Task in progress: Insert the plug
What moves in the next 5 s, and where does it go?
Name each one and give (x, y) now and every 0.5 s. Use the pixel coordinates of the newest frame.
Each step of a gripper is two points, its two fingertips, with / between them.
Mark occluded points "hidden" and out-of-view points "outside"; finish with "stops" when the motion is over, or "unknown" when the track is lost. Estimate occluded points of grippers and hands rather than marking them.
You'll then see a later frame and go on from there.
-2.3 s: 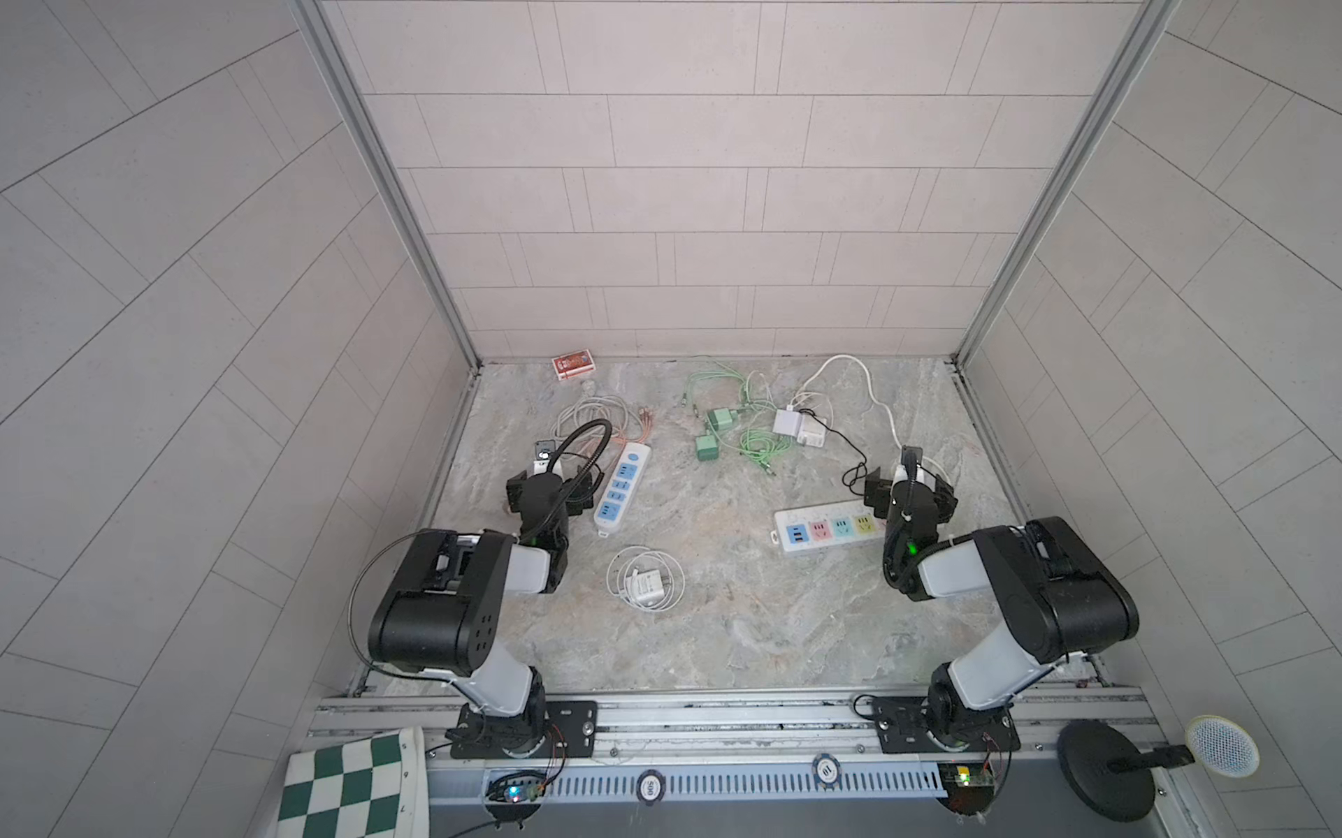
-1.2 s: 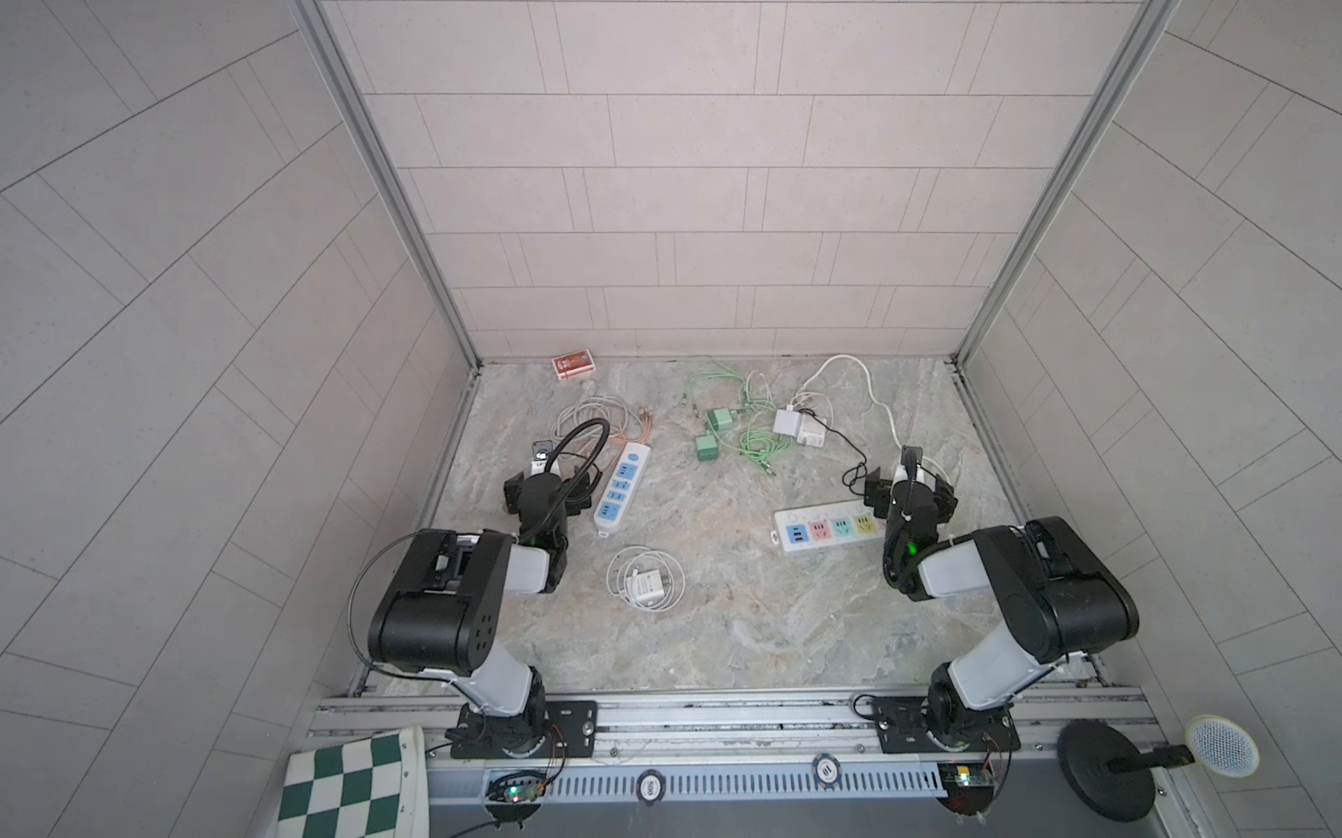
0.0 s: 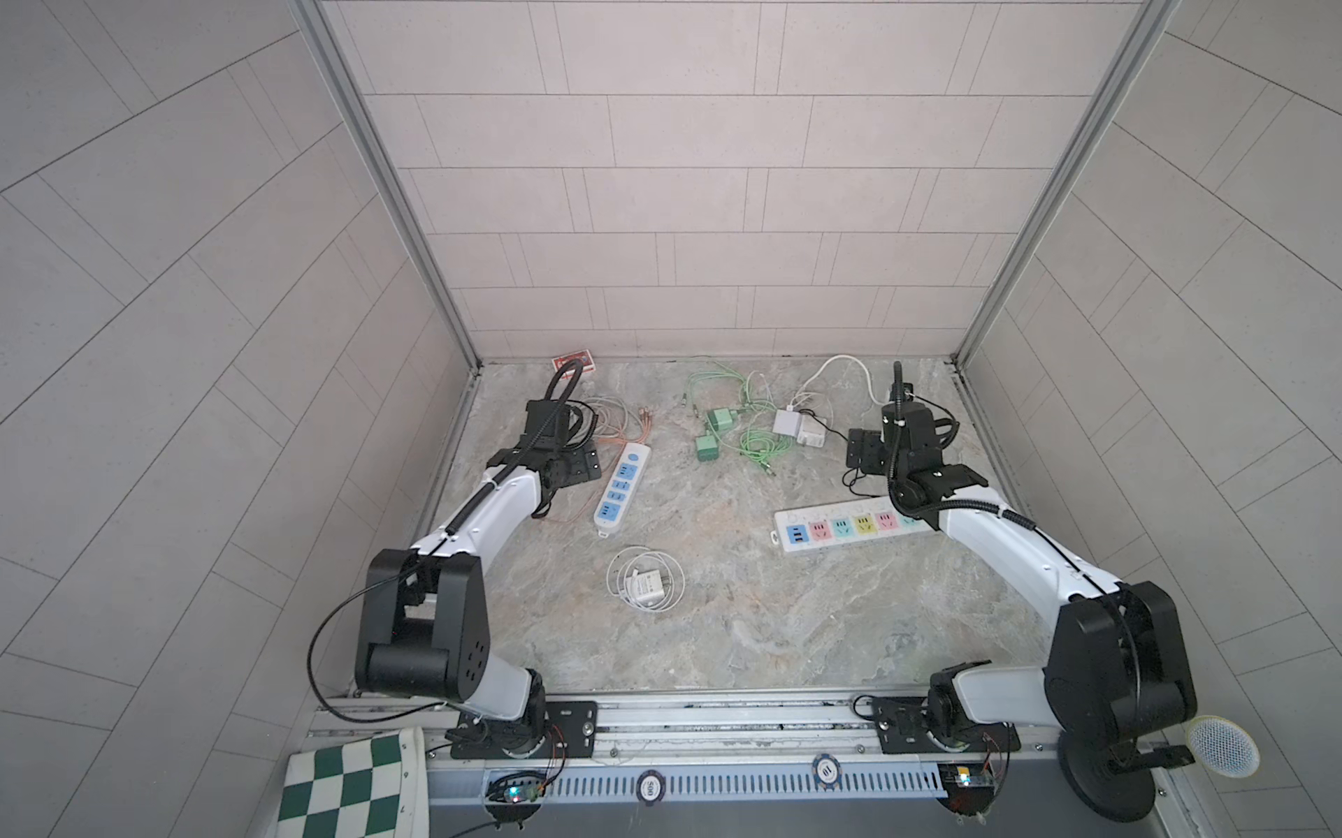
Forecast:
large white power strip with colored sockets: (858, 522) (858, 522) (858, 522) (846, 531) (798, 564) (767, 582) stops
left gripper: (535, 465)/(591, 465) (584, 492)/(633, 492) (623, 513)/(667, 513) (619, 514)/(665, 514) (614, 521)/(658, 521) (611, 546)/(655, 546) (621, 574)/(662, 577) (641, 586)/(680, 593) (652, 585)/(691, 593) (656, 580)/(696, 589) (677, 559)/(707, 567)
right gripper: (853, 455)/(916, 459) (876, 471)/(927, 489) (896, 483)/(938, 512) (890, 487)/(931, 514) (838, 511)/(880, 532) (811, 500)/(850, 511) (812, 466)/(847, 471) (804, 440)/(836, 446) (797, 430)/(827, 438) (800, 423)/(823, 432) (797, 423)/(815, 423)

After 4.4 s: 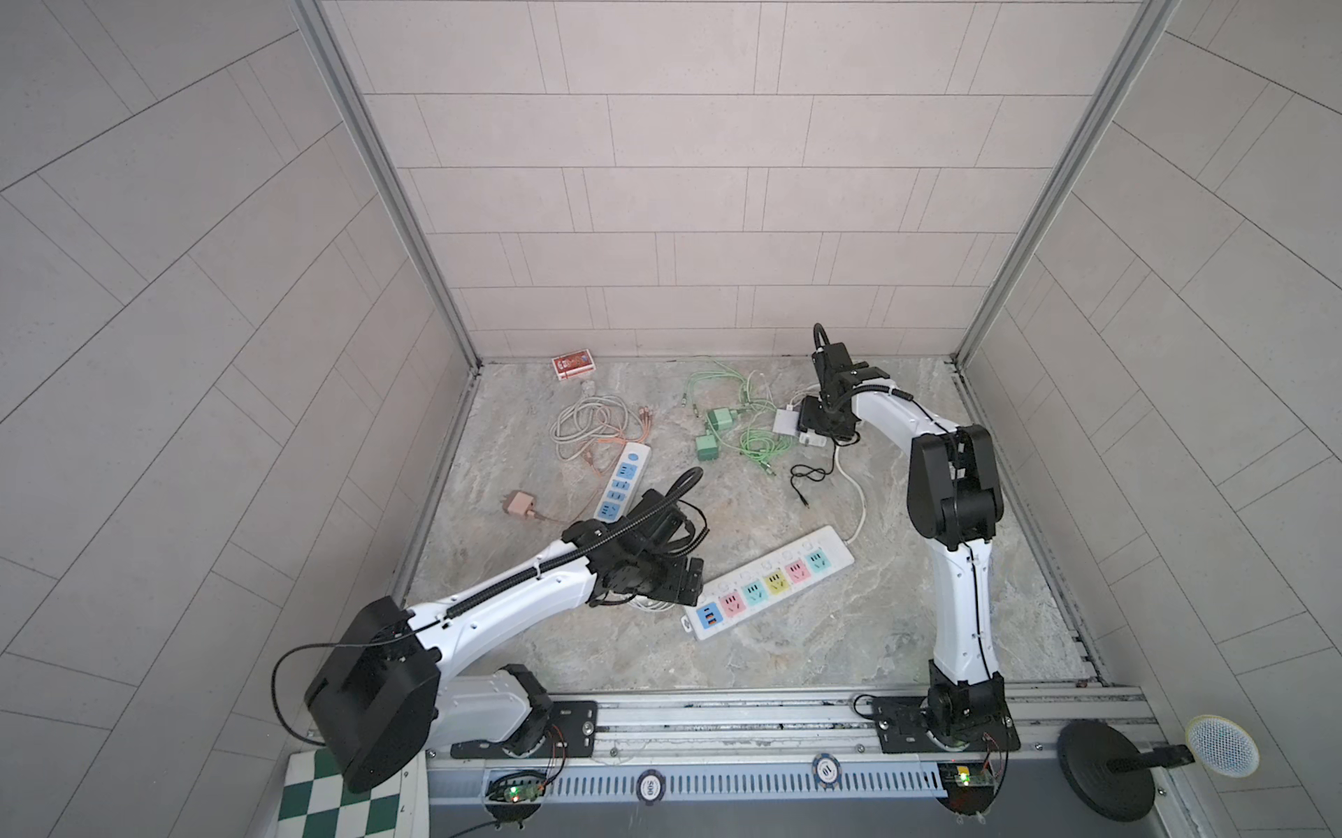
white plug adapter with black cable: (812, 434) (805, 425) (799, 417) (786, 423) (780, 422) (768, 425) (760, 425) stops
left gripper: (652, 585)/(694, 593) (672, 563)/(705, 572) (693, 542)/(716, 550) (724, 497)/(740, 505) (753, 471)/(762, 481) (760, 457)/(766, 470) (753, 452)/(763, 462) (748, 447)/(759, 455) stops
right gripper: (801, 423)/(824, 434) (797, 423)/(817, 424) (794, 423)/(809, 415) (777, 434)/(798, 422) (771, 430)/(793, 422) (760, 434)/(781, 427) (752, 434)/(773, 427) (746, 435)/(767, 429) (742, 437)/(763, 431) (741, 439)/(762, 433) (762, 434)/(781, 442)

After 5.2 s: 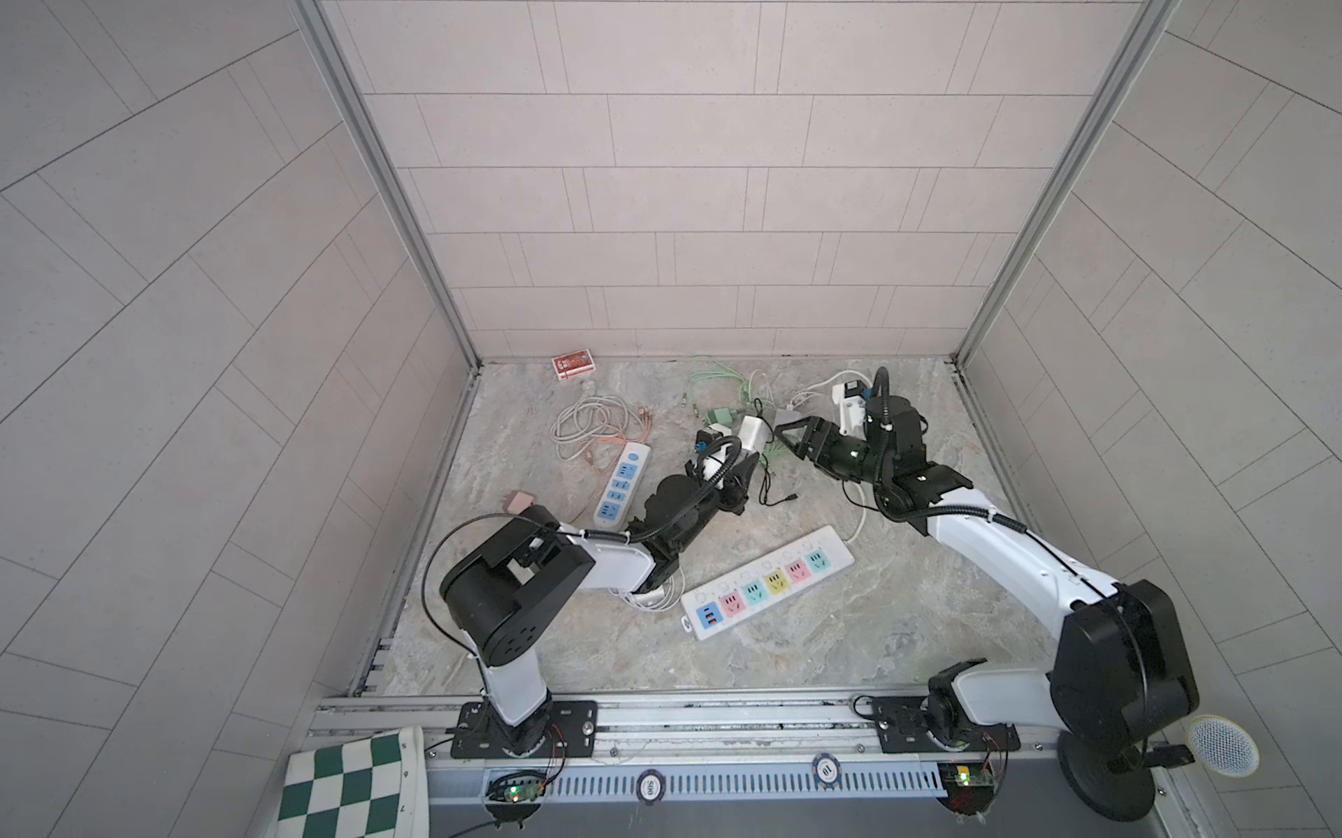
white plug adapter with black cable: (755, 434) (759, 463) (753, 469) (765, 480) (772, 488) (776, 488) (779, 491) (783, 492) (804, 491) (831, 503) (836, 541)
left gripper: (742, 440)/(759, 446) (747, 469)/(761, 480) (742, 471)/(755, 484) (753, 482)/(765, 494) (759, 490)/(770, 503) (763, 490)/(774, 503) (765, 493)/(775, 506) (762, 495)/(779, 509) (747, 498)/(774, 506) (696, 512)/(726, 512) (676, 545)/(700, 562)
right gripper: (776, 429)/(793, 448) (782, 444)/(803, 457) (784, 459)/(803, 467) (770, 465)/(788, 476) (761, 469)/(784, 482) (771, 473)/(792, 486) (774, 476)/(794, 490) (779, 477)/(798, 492) (797, 476)/(816, 491) (822, 488)/(841, 505) (825, 528)/(844, 543)

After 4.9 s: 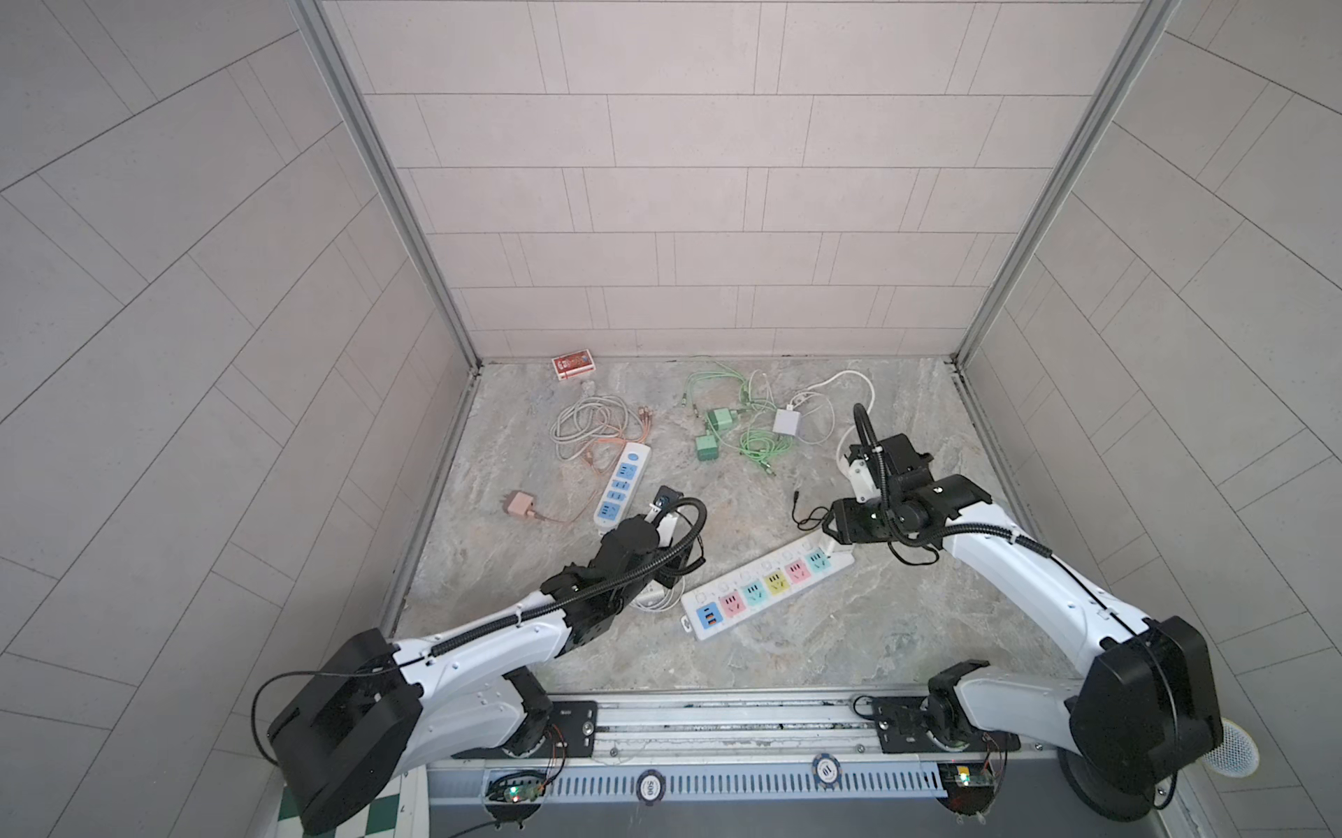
white plug adapter with black cable: (835, 538) (843, 556) (845, 574) (841, 572) (828, 540) (814, 512) hidden hidden hidden hidden hidden
left gripper: (675, 543)/(700, 559) (679, 562)/(700, 578) (681, 566)/(700, 583) (681, 568)/(698, 586) (685, 570)/(698, 590) (686, 571)/(698, 591) (666, 556)/(685, 569) (657, 555)/(679, 565) (677, 572)/(691, 589) (709, 590)/(713, 614) (723, 597)/(725, 622)
right gripper: (824, 526)/(843, 541) (831, 542)/(850, 559) (836, 561)/(855, 578) (831, 560)/(852, 574) (817, 528)/(838, 542) (802, 499)/(823, 515) (783, 508)/(804, 522) (767, 515)/(788, 527) (762, 515)/(783, 528) (762, 515)/(783, 528) (773, 520)/(794, 533)

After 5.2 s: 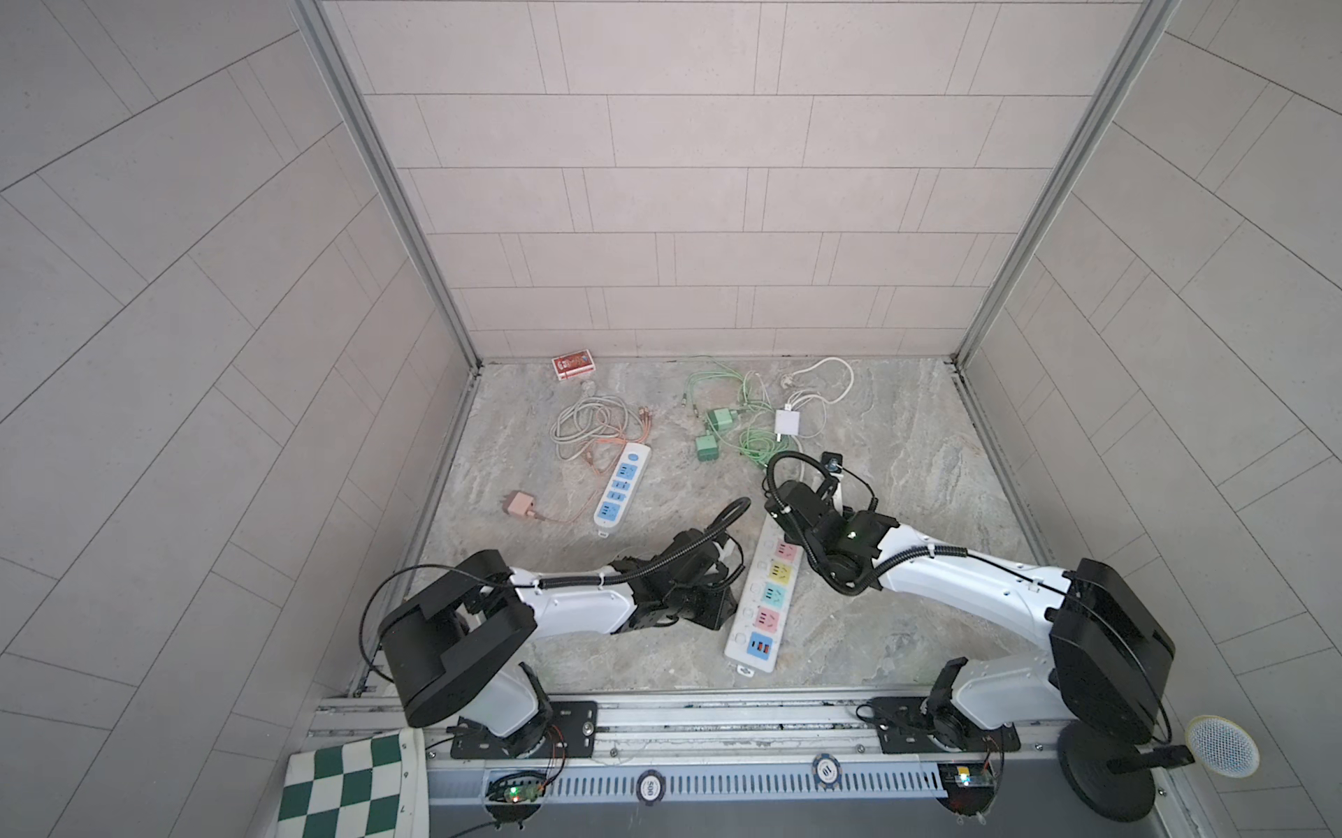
left gripper: (723, 597)/(725, 622) (721, 596)/(722, 621) (710, 600)/(709, 625) (705, 603)/(703, 628) (700, 601)/(698, 626) (694, 606)/(689, 631) (689, 610)/(680, 635) (686, 610)/(677, 635) stops
right gripper: (780, 524)/(801, 536) (773, 521)/(794, 534) (768, 520)/(789, 532) (763, 521)/(784, 533) (755, 526)/(776, 538) (746, 532)/(767, 545) stops

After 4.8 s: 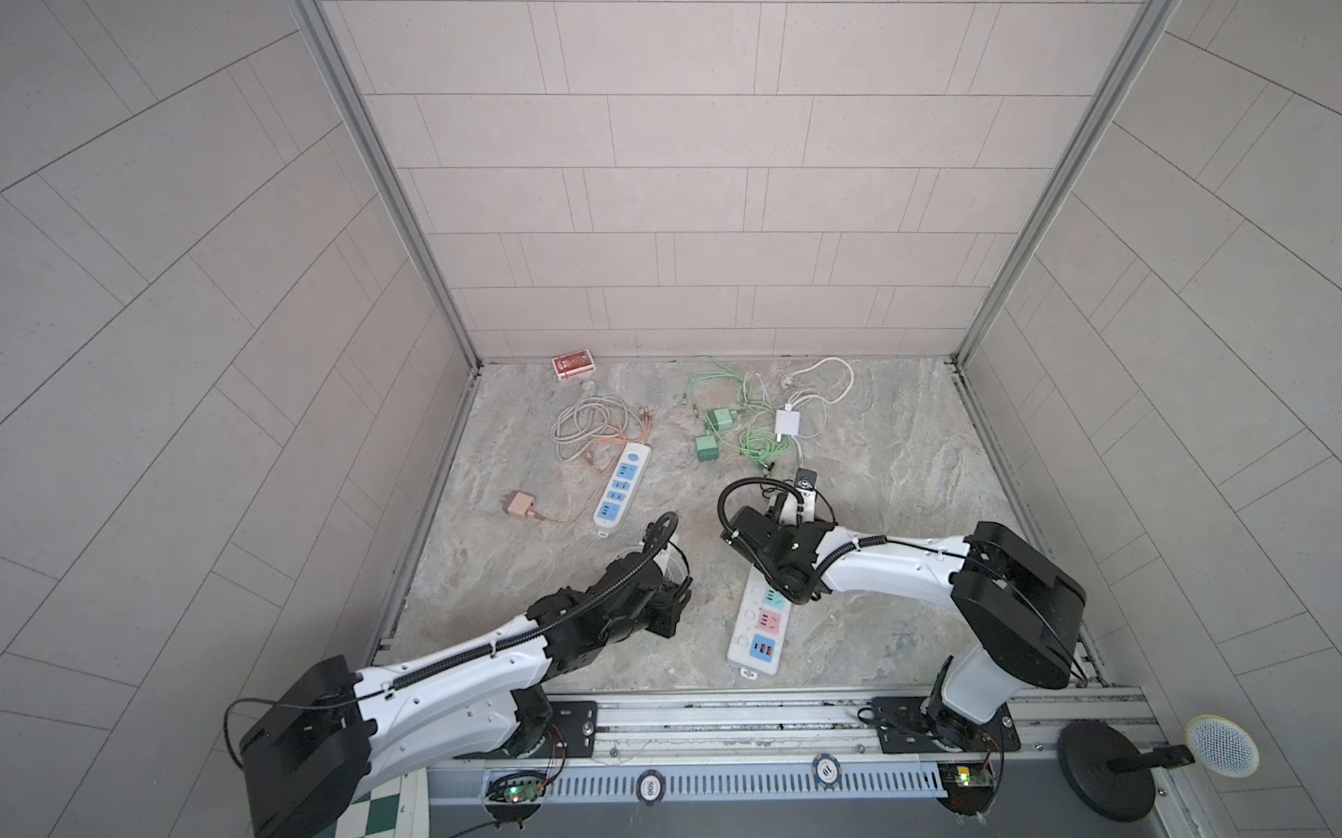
large white power strip with colored sockets: (770, 589) (770, 588) (770, 587) (770, 587) (768, 585) (787, 565) (824, 536) (845, 513) stops
left gripper: (679, 601)/(671, 628) (683, 599)/(679, 626) (687, 597)/(686, 623) (659, 579)/(676, 594) (624, 559)/(650, 566) (605, 522)/(637, 526) (600, 492)/(637, 494) (619, 465)/(652, 467) (622, 459)/(655, 463) (620, 457)/(654, 461) (612, 476)/(648, 478)
right gripper: (734, 536)/(755, 549) (753, 540)/(775, 552) (772, 544)/(795, 555) (769, 560)/(794, 569) (752, 559)/(779, 565) (766, 534)/(794, 540) (805, 499)/(835, 505) (826, 476)/(856, 482) (823, 491)/(854, 498) (799, 491)/(832, 497) (773, 452)/(806, 455)

